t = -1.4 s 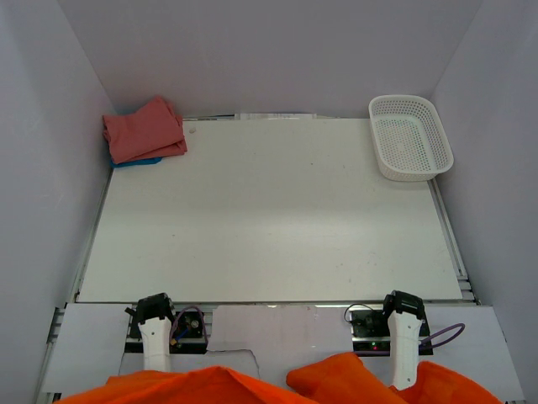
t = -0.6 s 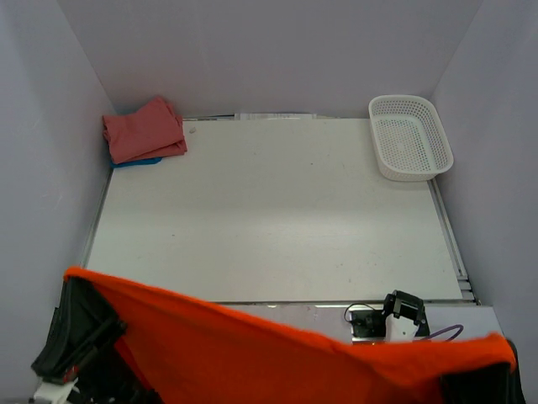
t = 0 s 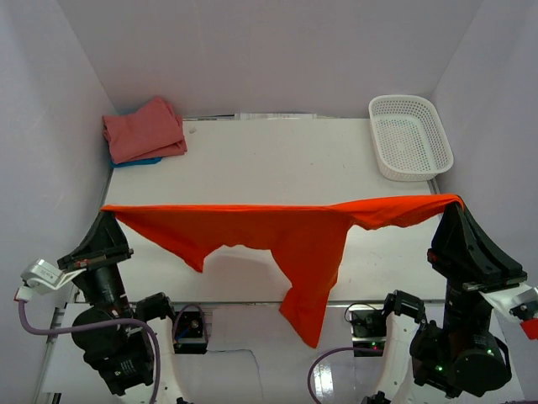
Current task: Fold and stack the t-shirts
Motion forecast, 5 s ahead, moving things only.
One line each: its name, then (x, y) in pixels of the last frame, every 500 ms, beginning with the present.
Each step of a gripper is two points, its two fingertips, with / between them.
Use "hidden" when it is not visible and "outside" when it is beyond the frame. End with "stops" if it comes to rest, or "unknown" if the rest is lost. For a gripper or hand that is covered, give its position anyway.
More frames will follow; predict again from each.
orange t-shirt: (288, 242) (285, 245) (283, 248) (283, 245) (288, 263) (294, 281) (296, 293) (278, 268) (271, 249) (279, 250) (282, 248)
robot's left gripper: (104, 205)/(104, 205) (87, 197)/(87, 197) (90, 199)/(90, 199) (94, 173)/(94, 173) (121, 168)/(121, 168) (113, 166)/(113, 166) (103, 220)/(103, 220) (121, 201)/(121, 201) (156, 174)/(156, 174) (181, 190)/(181, 190) (190, 172)/(190, 172)
robot's right gripper: (460, 190)/(460, 190) (478, 182)/(478, 182) (472, 184)/(472, 184) (470, 157)/(470, 157) (452, 138)/(452, 138) (478, 160)/(478, 160) (475, 270)/(475, 270) (451, 201)/(451, 200) (403, 161)/(403, 161) (368, 172)/(368, 172) (350, 157)/(350, 157)

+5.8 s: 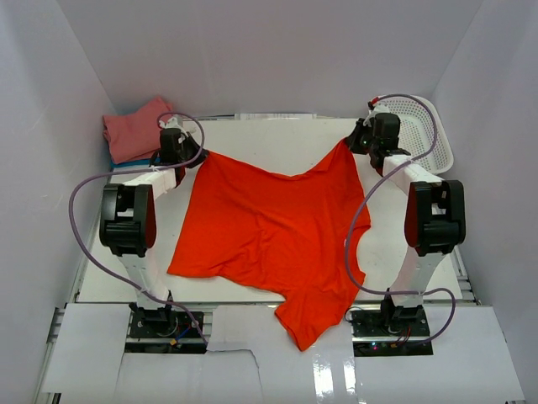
orange t-shirt: (281, 234) (280, 229) (281, 225) stops
robot's right gripper: (347, 140)/(347, 140) (349, 137)/(349, 137) (353, 129)/(353, 129) (349, 144)/(349, 144) (349, 133)/(349, 133) (345, 148)/(345, 148) (344, 154)/(344, 154) (348, 148)/(348, 148) (350, 149)/(350, 149) (353, 150)/(353, 150) (354, 151)/(354, 151)

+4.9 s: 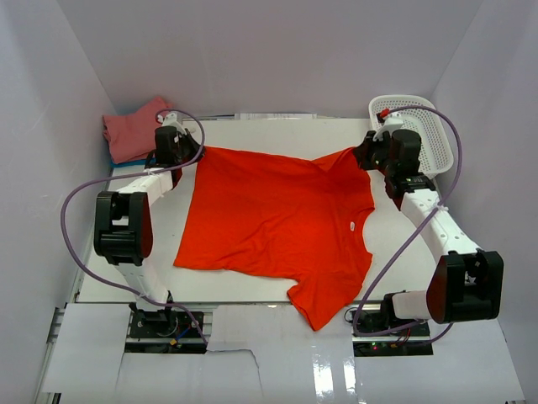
orange t-shirt: (282, 223) (282, 226) (282, 230) (282, 232) (282, 233) stops
robot's left gripper: (203, 149)/(203, 149) (204, 156)/(204, 156) (206, 160)/(206, 160) (206, 164)/(206, 164) (204, 165)/(204, 165) (202, 170)/(202, 170) (201, 177)/(201, 177) (203, 195)/(203, 195) (199, 197)/(199, 197) (194, 192)/(194, 192) (194, 193)/(194, 193)
robot's right gripper: (355, 150)/(355, 150) (354, 160)/(354, 160) (355, 168)/(355, 168) (354, 173)/(355, 173) (354, 180)/(354, 180) (354, 181)/(354, 181) (353, 191)/(353, 191) (350, 200)/(350, 200) (352, 214)/(352, 214) (357, 220)/(358, 220) (359, 226)/(359, 226)

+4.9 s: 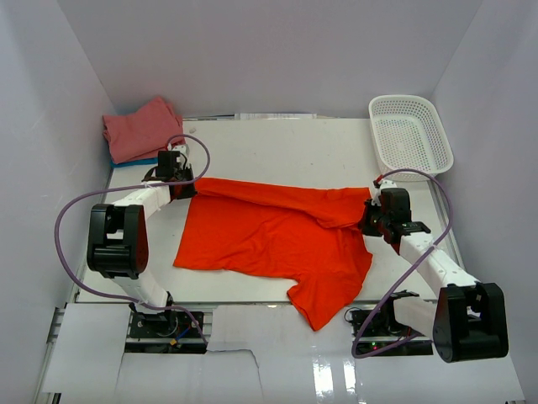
robot's left gripper: (193, 192)/(193, 192) (195, 200)/(195, 200) (184, 202)/(196, 200) (175, 191)/(189, 187) (179, 187)/(191, 182) (188, 180)/(199, 175) (192, 180)/(202, 175) (195, 179)/(201, 177) (190, 179)/(200, 175) (192, 182)/(195, 180) (194, 182)/(194, 182)
robot's right gripper: (360, 225)/(360, 225) (355, 232)/(361, 232) (353, 228)/(374, 231) (350, 209)/(372, 214) (349, 202)/(368, 209) (352, 193)/(368, 200) (355, 196)/(358, 197) (352, 196)/(354, 197) (351, 195)/(354, 196) (351, 195)/(354, 196) (349, 191)/(349, 191)

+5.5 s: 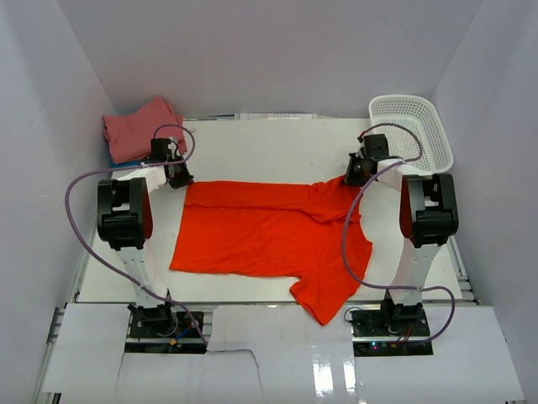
orange t-shirt: (279, 234) (277, 226) (276, 223) stops
robot's left gripper: (191, 182)/(191, 182) (184, 182)/(184, 182) (181, 181)/(181, 181) (171, 182)/(176, 179) (149, 168)/(154, 164) (225, 156)/(229, 154) (256, 170)/(260, 168) (280, 166)/(283, 166) (277, 180)/(281, 179) stops
robot's right gripper: (343, 184)/(343, 184) (344, 175)/(344, 175) (340, 168)/(343, 169) (340, 167)/(350, 169) (345, 154)/(357, 156) (330, 183)/(344, 184) (326, 195)/(340, 197) (315, 204)/(328, 208) (306, 204)/(319, 208) (305, 201)/(318, 204) (310, 197)/(318, 198)

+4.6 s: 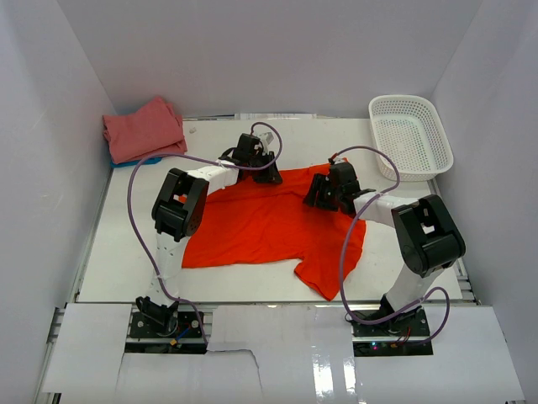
robot's left gripper: (278, 182)/(282, 181) (278, 182)/(282, 181) (278, 182)/(282, 181) (278, 182)/(282, 182) (278, 182)/(282, 182) (278, 182)/(282, 182) (277, 183)/(281, 182) (275, 183)/(280, 182) (275, 182)/(280, 181) (272, 173)/(278, 172) (198, 181)/(222, 178)
robot's right gripper: (305, 200)/(318, 203) (312, 197)/(317, 198) (312, 196)/(312, 196) (304, 200)/(304, 200) (296, 202)/(304, 207) (310, 191)/(319, 194) (319, 203)/(319, 203) (317, 199)/(317, 199) (331, 208)/(331, 208) (335, 196)/(339, 197) (331, 219)/(351, 218)

